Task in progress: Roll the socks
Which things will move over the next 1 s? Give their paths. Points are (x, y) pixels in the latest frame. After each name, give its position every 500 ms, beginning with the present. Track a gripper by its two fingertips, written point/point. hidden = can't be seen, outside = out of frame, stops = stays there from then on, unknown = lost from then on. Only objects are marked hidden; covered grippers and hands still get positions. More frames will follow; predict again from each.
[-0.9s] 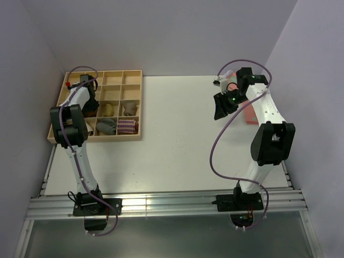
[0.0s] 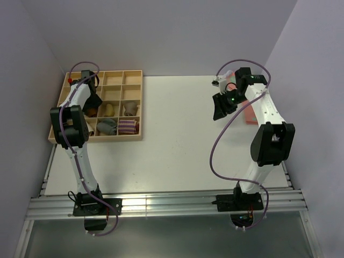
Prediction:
robot's left gripper: (87, 114)/(96, 109) (85, 111)/(94, 105) (109, 100)/(120, 94)

